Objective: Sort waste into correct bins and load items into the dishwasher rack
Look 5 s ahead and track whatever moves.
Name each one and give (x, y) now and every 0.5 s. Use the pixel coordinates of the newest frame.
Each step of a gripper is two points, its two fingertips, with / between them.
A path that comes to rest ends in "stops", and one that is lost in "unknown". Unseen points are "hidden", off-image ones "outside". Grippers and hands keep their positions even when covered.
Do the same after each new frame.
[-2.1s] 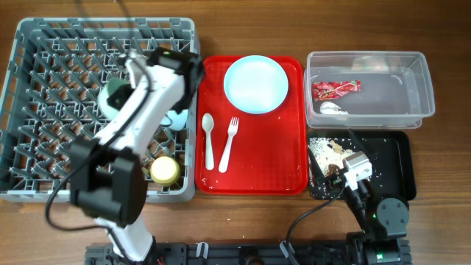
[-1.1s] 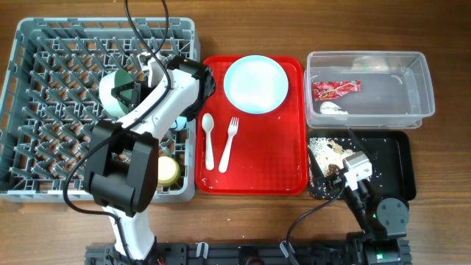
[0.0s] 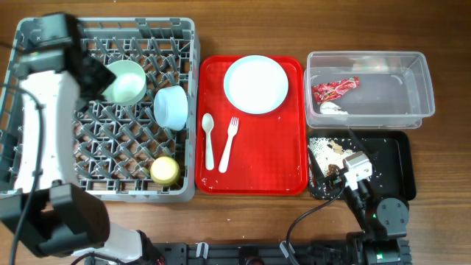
pale green bowl: (123, 82) (122, 84) (122, 90) (123, 95) (122, 93) (129, 99) hidden (152, 126) stops
white plastic fork: (229, 144) (229, 144) (229, 144) (229, 144) (229, 144) (229, 144) (229, 144) (229, 144) (229, 144) (227, 148) (183, 145)
robot's left gripper: (89, 101)/(107, 82) (109, 105)/(114, 100) (82, 109)/(82, 109) (119, 101)/(119, 101) (114, 101)/(114, 101) (120, 110)/(120, 110) (100, 121)/(132, 107) (160, 116)/(191, 103) (222, 143)/(244, 145) (224, 144)/(233, 145) (205, 137)/(206, 137)

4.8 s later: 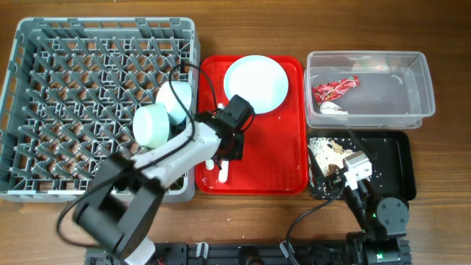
white plastic fork: (226, 152) (133, 137) (114, 142) hidden (114, 144) (114, 144) (114, 144) hidden (114, 144) stops
white plastic spoon: (208, 141) (208, 141) (208, 141) (208, 141) (208, 141) (211, 141) (222, 141) (160, 115) (149, 103) stops
light blue plate: (255, 84) (255, 84) (255, 84) (255, 84) (255, 84) (255, 84) (255, 84) (255, 84) (255, 84) (255, 84) (248, 99)
robot's left gripper: (227, 152)/(228, 152) (122, 127)/(124, 127) (101, 121)/(120, 119) (174, 111)/(192, 112) (207, 138)/(226, 138) (209, 136)/(227, 134) (223, 136)/(225, 136) (156, 114)/(161, 113) (94, 116)/(112, 109) (230, 93)/(247, 94) (227, 129)/(228, 128)

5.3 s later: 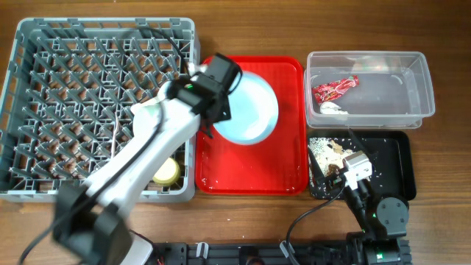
light blue plate: (243, 107) (148, 85) (83, 69) (100, 70) (92, 75) (83, 79) (75, 81) (74, 83) (74, 80) (70, 68) (64, 54)
robot's left gripper: (210, 114)/(210, 114) (81, 95)/(81, 95) (54, 80)/(54, 80) (69, 64)/(69, 64) (52, 58)/(52, 58) (49, 57)/(73, 64) (14, 80)/(66, 66) (49, 126)/(59, 107) (66, 122)/(66, 122) (29, 81)/(29, 81) (38, 59)/(38, 59)

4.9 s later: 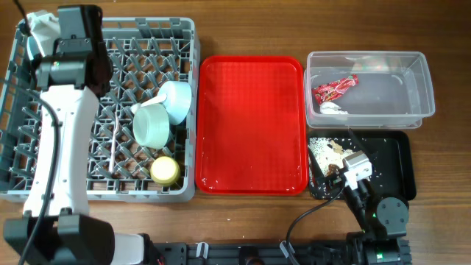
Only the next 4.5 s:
light blue plate: (62, 56) (70, 48) hidden (105, 82) hidden (108, 66) stops
robot's left gripper: (36, 68)/(36, 68) (35, 27)/(35, 27) (62, 39)/(62, 39) (88, 52)/(88, 52) (46, 53)/(94, 61) (88, 179)/(143, 187) (113, 132)/(163, 148) (151, 140)/(189, 159) (160, 138)/(195, 156) (160, 138)/(195, 156)

